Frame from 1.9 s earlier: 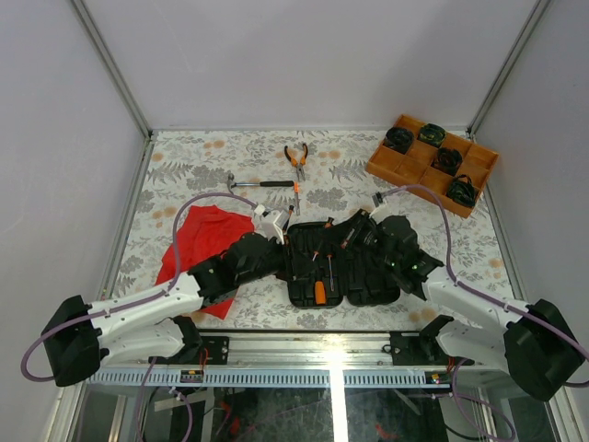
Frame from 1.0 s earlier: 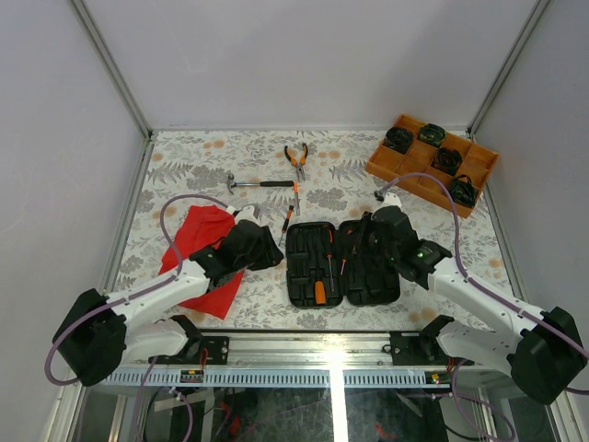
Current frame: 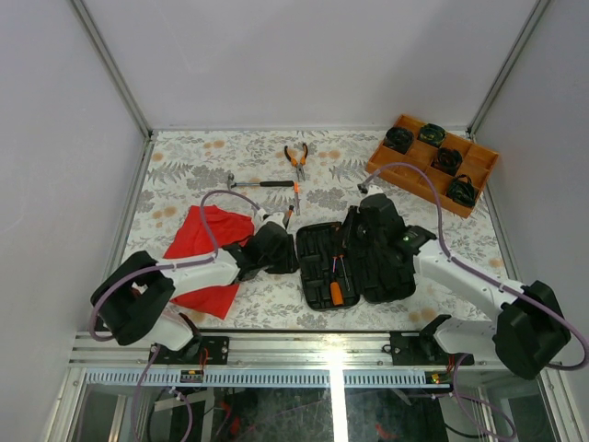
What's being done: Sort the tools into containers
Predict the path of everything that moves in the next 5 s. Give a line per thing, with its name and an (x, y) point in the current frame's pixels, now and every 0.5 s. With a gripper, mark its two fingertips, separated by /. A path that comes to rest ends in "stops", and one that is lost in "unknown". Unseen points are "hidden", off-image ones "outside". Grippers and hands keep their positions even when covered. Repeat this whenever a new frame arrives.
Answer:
small orange-black screwdriver: (336, 249) (327, 249) (315, 249) (309, 249) stops
robot's right gripper: (335, 237)/(335, 237) (324, 239)/(324, 239) (311, 241)/(311, 241) (308, 243)/(310, 243) (305, 241)/(310, 241) (304, 245)/(307, 245) (305, 247)/(306, 247) (304, 242)/(306, 242) (304, 249)/(306, 249) stops

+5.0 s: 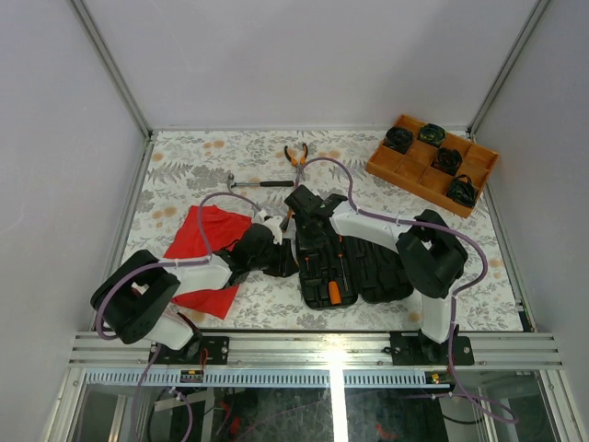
small orange-black screwdriver: (286, 224) (286, 224) (286, 224) (286, 224) (286, 224) (286, 224) (285, 224) (282, 229) (277, 229) (295, 235) (326, 249)
robot's left gripper: (290, 265)/(298, 267) (290, 264)/(299, 266) (289, 263)/(298, 264) (268, 249)/(279, 248) (271, 225)/(285, 223) (271, 226)/(284, 225) (278, 227)/(286, 227) (281, 228)/(283, 228) (272, 228)/(275, 228) (294, 239)/(296, 239) (324, 251)/(326, 251)
robot's right gripper: (306, 250)/(306, 250) (308, 253)/(308, 253) (309, 250)/(313, 249) (330, 255)/(339, 252) (346, 270)/(360, 267) (352, 275)/(366, 271) (351, 278)/(365, 275) (352, 281)/(366, 279) (347, 272)/(361, 271) (333, 238)/(345, 239) (326, 233)/(332, 235)

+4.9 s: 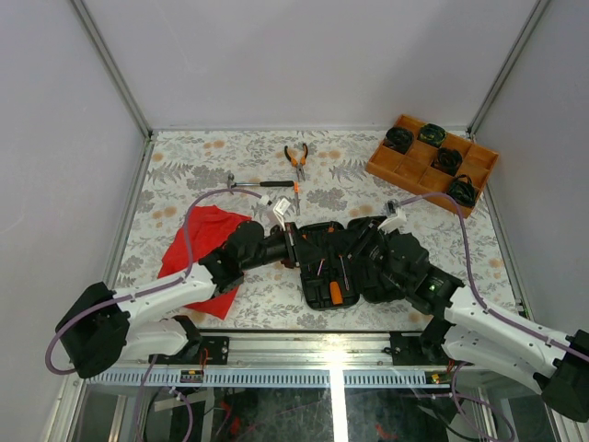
robot's left gripper: (324, 251)/(326, 251) (327, 249)/(328, 249) (323, 250)/(326, 250) (281, 255)/(296, 254) (265, 266)/(281, 264) (261, 268)/(279, 264) (257, 265)/(276, 261) stops
robot's right gripper: (326, 234)/(332, 236) (326, 238)/(330, 240) (325, 238)/(326, 239) (325, 233)/(326, 233) (320, 246)/(322, 245) (316, 246)/(318, 246) (315, 242)/(318, 241) (315, 240)/(321, 239) (318, 245)/(321, 244) stops

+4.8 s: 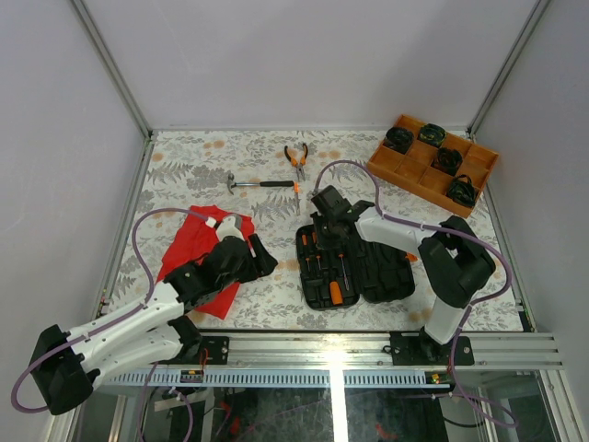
robot's left gripper: (258, 266)/(275, 261) (257, 267)/(275, 262) (257, 267)/(275, 262) (258, 267)/(275, 263) (258, 268)/(275, 263) (254, 261)/(274, 256) (234, 236)/(257, 229) (213, 229)/(237, 224) stops
robot's right gripper: (317, 248)/(319, 248) (318, 248)/(318, 248) (318, 249)/(318, 249) (320, 253)/(320, 253) (319, 251)/(319, 251) (312, 236)/(319, 234) (326, 250)/(340, 246) (313, 237)/(328, 234) (291, 204)/(306, 202) (295, 191)/(305, 190) (294, 192)/(300, 191)

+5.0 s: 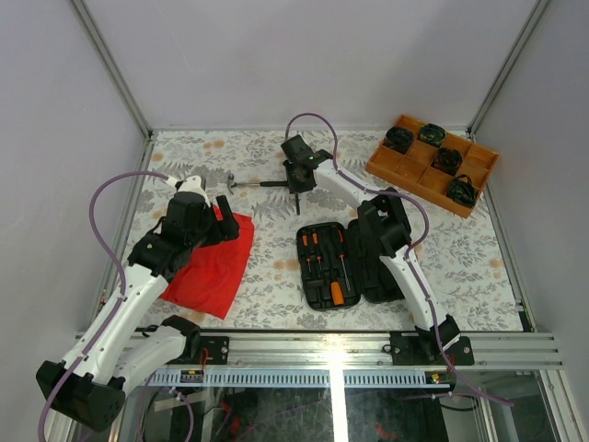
slim metal tool with orange end: (296, 198) (297, 199) (307, 174) (357, 226) (365, 249) (364, 255) stops
robot's left gripper: (209, 230)/(237, 225) (210, 230)/(238, 225) (210, 231)/(239, 226) (216, 234)/(246, 229) (235, 260)/(261, 252) (242, 259)/(267, 251) (244, 260)/(270, 253) stops
robot's right gripper: (294, 192)/(299, 191) (296, 192)/(297, 192) (307, 163)/(308, 163) (362, 214)/(363, 214) (367, 242)/(368, 242) (361, 245)/(362, 245) (361, 246)/(362, 246) (361, 249)/(362, 249) (360, 252)/(369, 251) (364, 251)/(366, 251) (363, 255)/(363, 255)

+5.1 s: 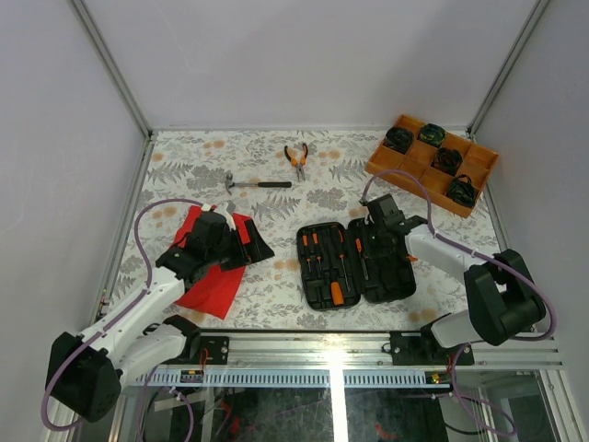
robot's left gripper: (249, 260)/(274, 253) (249, 261)/(274, 254) (249, 261)/(274, 254) (249, 262)/(274, 255) (249, 262)/(274, 255) (249, 246)/(275, 239) (236, 209)/(264, 197) (210, 192)/(233, 182) (215, 197)/(233, 193) (217, 194)/(229, 191) (222, 192)/(225, 191)
robot's right gripper: (363, 255)/(363, 255) (363, 255)/(363, 255) (363, 257)/(363, 257) (363, 255)/(363, 255) (362, 250)/(367, 249) (362, 245)/(373, 243) (364, 254)/(377, 252) (363, 264)/(376, 262) (359, 268)/(372, 265) stops

